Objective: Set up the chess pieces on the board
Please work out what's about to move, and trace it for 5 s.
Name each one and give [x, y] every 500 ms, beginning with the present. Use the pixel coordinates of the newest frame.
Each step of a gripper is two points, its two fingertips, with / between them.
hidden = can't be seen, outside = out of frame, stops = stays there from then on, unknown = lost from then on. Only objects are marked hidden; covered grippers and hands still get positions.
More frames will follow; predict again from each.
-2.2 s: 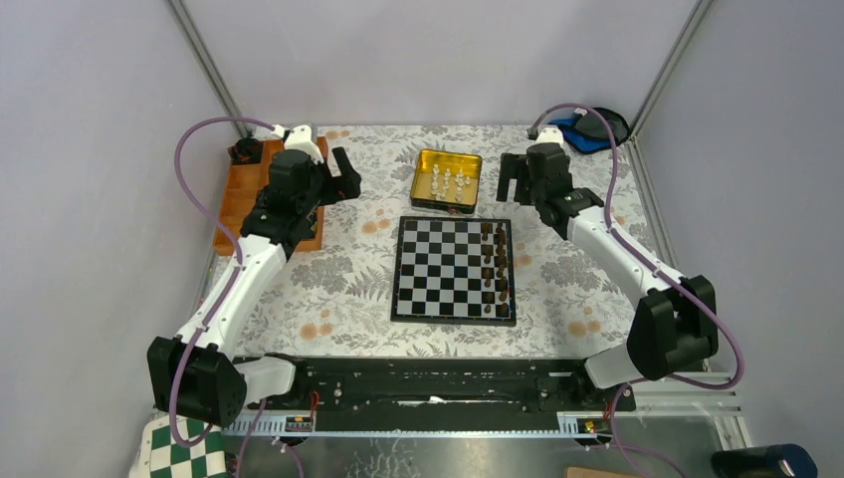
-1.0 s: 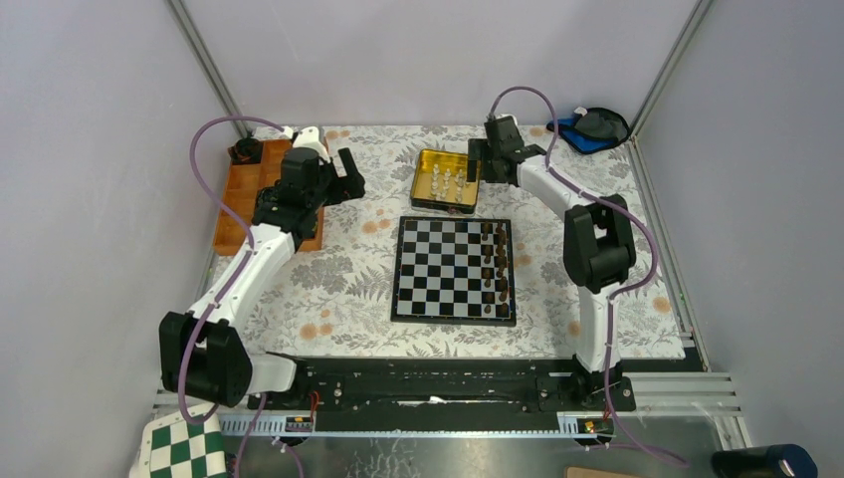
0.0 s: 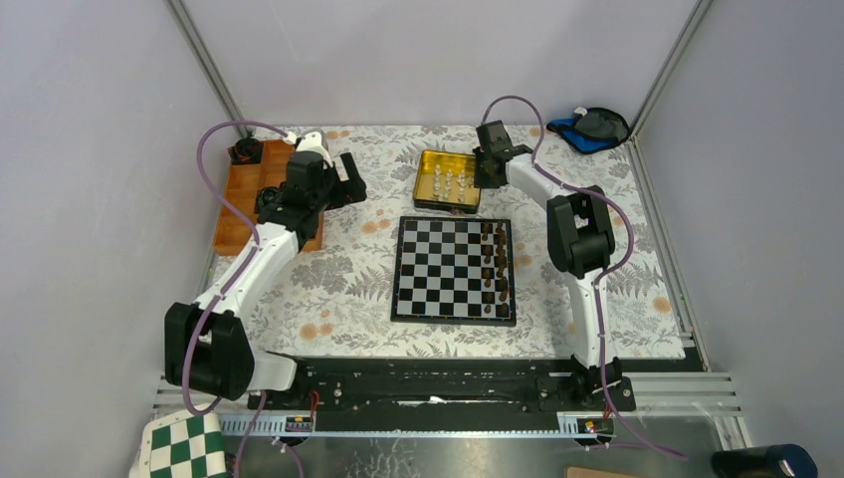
yellow tin of chess pieces: [447, 181] [461, 176] [479, 170] [502, 162] [525, 173] [546, 190] [557, 203] stops
white chess piece: [437, 186] [448, 180] [467, 174] [490, 165] [514, 175] [535, 192] [546, 204] stops
white chess piece: [438, 170] [450, 165] [469, 160] [492, 151] [517, 162] [540, 178] [552, 189] [551, 190] [551, 190] hidden hidden
right gripper: [477, 185]/[484, 186] [491, 182]/[498, 183] [509, 177]/[516, 178] [530, 168]/[537, 170] [552, 179]/[559, 181] [572, 196]/[578, 198] [581, 208]/[588, 211] [580, 204]/[589, 207] [576, 187]/[589, 192] [552, 187]/[565, 191] [540, 196]/[553, 199]

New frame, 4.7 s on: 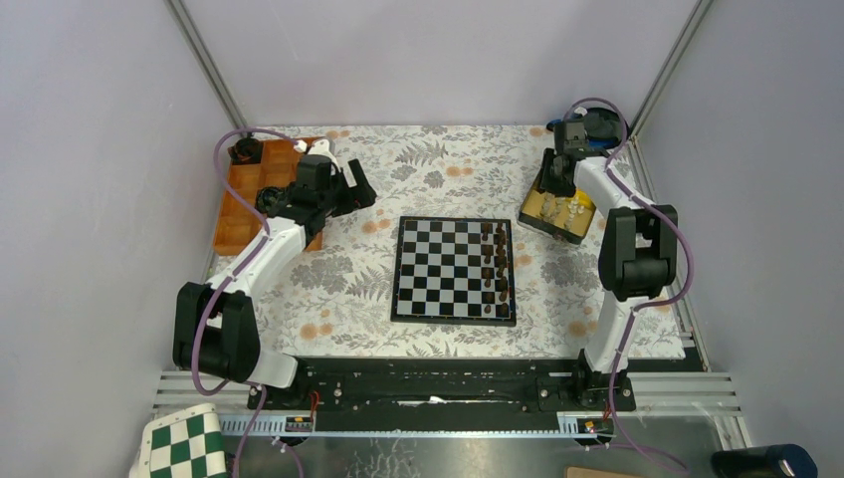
white chess piece: [547, 205] [547, 205] [547, 205] [546, 201] [538, 192] hidden hidden [427, 265] [419, 265] [412, 264] [406, 263]
left gripper: [353, 161]/[339, 165] [353, 161]/[339, 165] [355, 162]/[339, 166] [353, 162]/[339, 166] [351, 162]/[335, 168] [344, 164]/[330, 170] [340, 171]/[326, 178] [336, 179]/[322, 186] stops
right gripper: [541, 191]/[554, 195] [539, 199]/[553, 202] [542, 203]/[550, 205] [542, 197]/[550, 198] [534, 186]/[542, 188] [507, 187]/[515, 189] [466, 223]/[474, 223] [425, 260]/[433, 259] [415, 261]/[423, 260] [408, 261]/[416, 259] [402, 259]/[410, 258]

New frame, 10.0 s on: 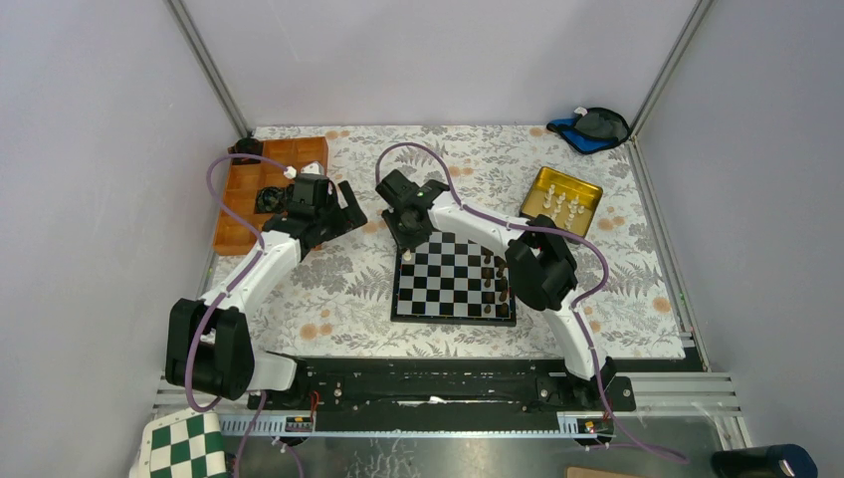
left gripper: [343, 182]/[328, 186] [335, 176]/[322, 181] [332, 160]/[319, 167] [339, 154]/[326, 160] [355, 145]/[343, 149] [368, 134]/[356, 138] [373, 130]/[361, 134] [374, 132]/[363, 135] [375, 135]/[365, 138] stops
right gripper: [402, 251]/[414, 250] [396, 238]/[413, 233] [429, 200]/[449, 198] [466, 196]/[487, 197] [493, 199]/[513, 200] [528, 193]/[546, 198] [538, 188]/[553, 193] [539, 185]/[553, 189] stops

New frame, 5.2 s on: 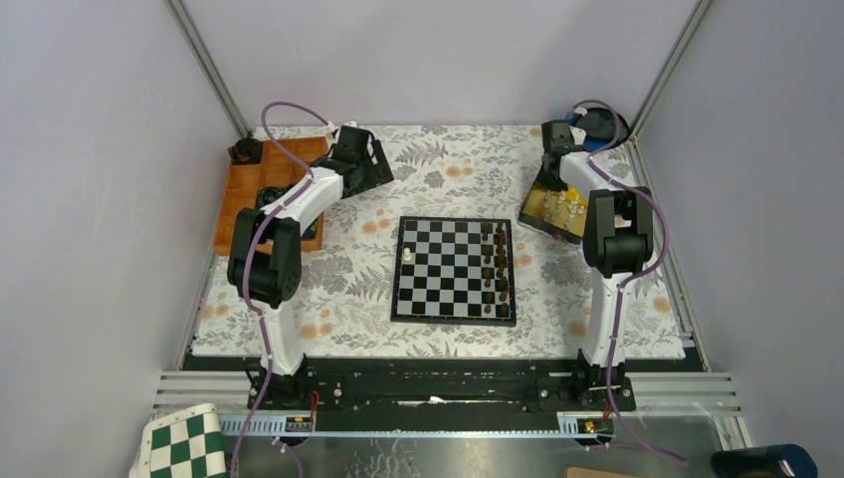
white chess piece: [551, 190] [551, 190] [546, 177] hidden hidden hidden hidden [410, 235] stops
left gripper: [377, 140]/[367, 143] [377, 140]/[367, 143] [367, 139]/[356, 143] [358, 149]/[347, 154] [350, 160]/[338, 165] [342, 171]/[329, 177] stops
right gripper: [546, 188]/[555, 190] [547, 188]/[555, 190] [542, 172]/[550, 174] [503, 187]/[511, 189] [463, 203]/[471, 203] [423, 219]/[431, 217] [409, 222]/[417, 221] [405, 233]/[413, 231] stops

